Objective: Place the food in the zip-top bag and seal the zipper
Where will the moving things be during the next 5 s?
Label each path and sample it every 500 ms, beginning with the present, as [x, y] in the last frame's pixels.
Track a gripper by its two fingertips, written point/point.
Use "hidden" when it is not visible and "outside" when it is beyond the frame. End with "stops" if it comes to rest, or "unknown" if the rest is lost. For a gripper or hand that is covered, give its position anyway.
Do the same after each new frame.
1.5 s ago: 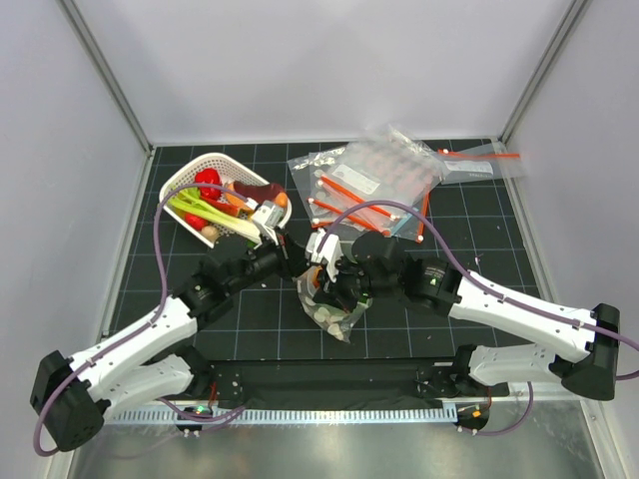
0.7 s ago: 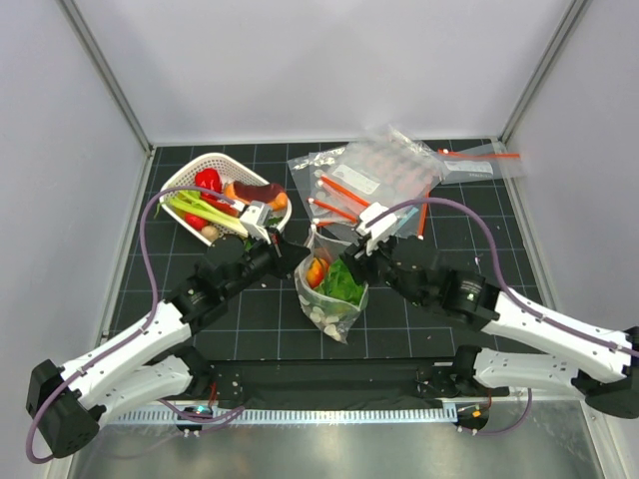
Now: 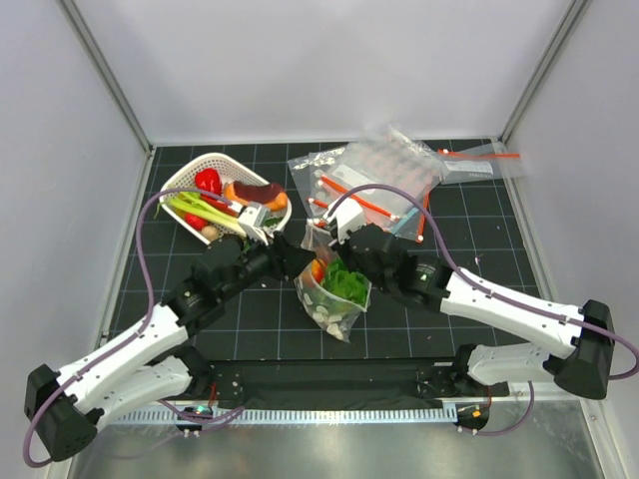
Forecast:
clear zip-top bag with white dots: [332, 285] [333, 286] [334, 287] [334, 287] [336, 287] [338, 286] [340, 285] [360, 282] [374, 270] [377, 266] [375, 265]
green lettuce: [344, 285] [345, 287] [346, 288] [346, 290] [348, 293] [351, 289] [353, 288] [374, 286] [386, 274] stops
orange-red fruit: [318, 271] [317, 275] [315, 278] [314, 281] [313, 282] [315, 277] [318, 275] [332, 271] [343, 260] stops
robot's left gripper: [301, 247]/[314, 251] [274, 236]/[301, 241] [281, 238]/[307, 248] [297, 235]/[319, 252] [303, 236]/[322, 257] [309, 244]/[319, 254] [309, 243]/[317, 251] [308, 242]/[316, 250] [309, 244]/[317, 251] stops
robot's right gripper: [341, 238]/[341, 238] [347, 237]/[347, 237] [333, 251]/[334, 251] [327, 260]/[327, 260] [329, 258]/[329, 258] [323, 265]/[335, 250] [319, 264]/[339, 245] [325, 253]/[349, 234] [350, 232]/[383, 222] [410, 209]/[438, 222] [395, 225]/[404, 230]

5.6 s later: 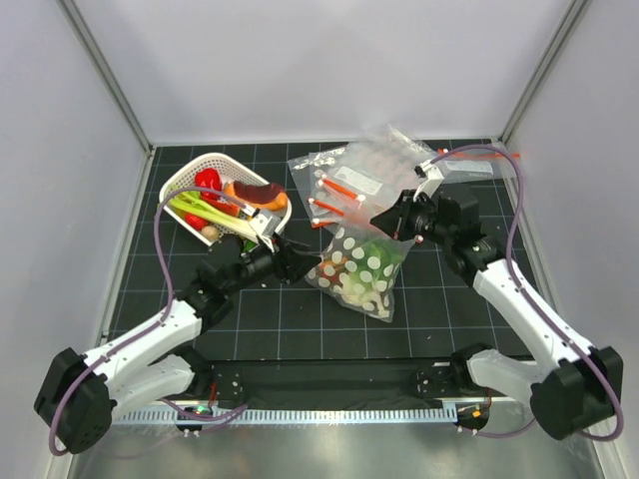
clear zip-top bag with white dots: [362, 262] [362, 270] [359, 280] [357, 291] [357, 292] [355, 294] [356, 305] [356, 311] [357, 316] stops
green lettuce: [374, 266] [373, 277] [370, 290] [367, 300] [367, 301] [365, 301] [368, 305] [368, 308] [368, 311] [366, 316] [366, 320]
orange-red fruit: [329, 272] [335, 282] [334, 293] [329, 304] [328, 304] [324, 306] [325, 321] [328, 326] [330, 332] [331, 338] [331, 342]
robot's left gripper: [310, 247]/[320, 256] [308, 244]/[323, 257] [309, 244]/[325, 259] [318, 243]/[330, 257] [332, 246]/[333, 250] [333, 249]/[333, 249] [338, 271]/[338, 271] [339, 286]/[339, 286] [337, 293]/[337, 293] stops
robot's right gripper: [374, 220]/[374, 220] [349, 246]/[350, 245] [349, 262]/[349, 261] [347, 266]/[347, 265] [347, 266]/[347, 266] [346, 268]/[348, 264] [353, 264]/[361, 249] [339, 276]/[348, 252] [338, 291]/[343, 264] [335, 288]/[335, 284] [336, 290]/[336, 289]

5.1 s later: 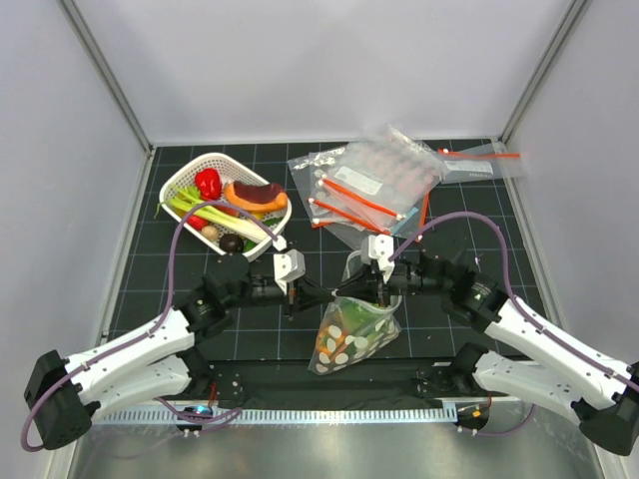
clear zip-top bag with white dots: [357, 321] [357, 322] [357, 323] [364, 329] [363, 330] [362, 329] [362, 329] [359, 330] [352, 328] [340, 319] [282, 288]
green lettuce: [365, 320] [367, 321] [370, 321] [376, 323] [375, 325] [374, 328] [374, 328] [369, 330] [361, 328] [348, 321] [294, 289]
orange-red fruit: [332, 342] [332, 341] [333, 337] [330, 345] [322, 339] [316, 332] [316, 332] [314, 333] [308, 331] [297, 317] [251, 285]
robot's left gripper: [335, 296]/[335, 296] [337, 293]/[340, 310] [344, 300]/[344, 300] [344, 316]/[344, 316] [342, 314]/[342, 315] [335, 296]/[338, 311] [342, 303]/[344, 316] [339, 305]/[341, 313] [340, 309]/[340, 310] [315, 288]/[315, 288] [236, 251]/[236, 251]
robot's right gripper: [336, 290]/[337, 289] [339, 290]/[339, 289] [340, 290]/[340, 288] [343, 309]/[344, 277] [339, 305]/[338, 300] [340, 303]/[340, 300] [338, 306]/[338, 303] [337, 307]/[336, 304] [337, 305]/[336, 302] [334, 296]/[334, 293] [331, 287]/[332, 284]

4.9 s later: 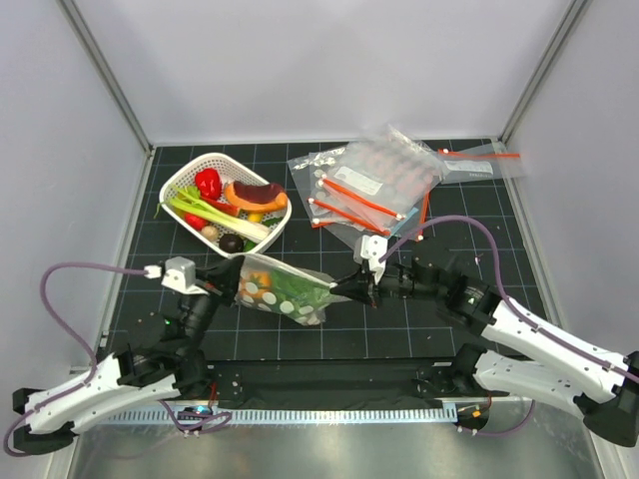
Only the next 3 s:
clear zip-top bag with white dots: [285, 288] [276, 283] [283, 275] [284, 262] [289, 253] stops
green lettuce: [297, 289] [287, 283] [294, 274] [296, 260] [301, 252] stops
orange-red fruit: [255, 284] [244, 285] [254, 285] [260, 284] [270, 279] stops
robot's left gripper: [241, 252]/[241, 252] [221, 249]/[222, 249] [236, 246]/[236, 246] [234, 239]/[240, 237] [209, 242]/[242, 234] [202, 251]/[231, 242] unknown
robot's right gripper: [332, 287]/[332, 284] [335, 283]/[335, 280] [342, 265]/[343, 263] [328, 229]/[350, 214] [379, 202]/[417, 207] [419, 208]/[451, 222] unknown

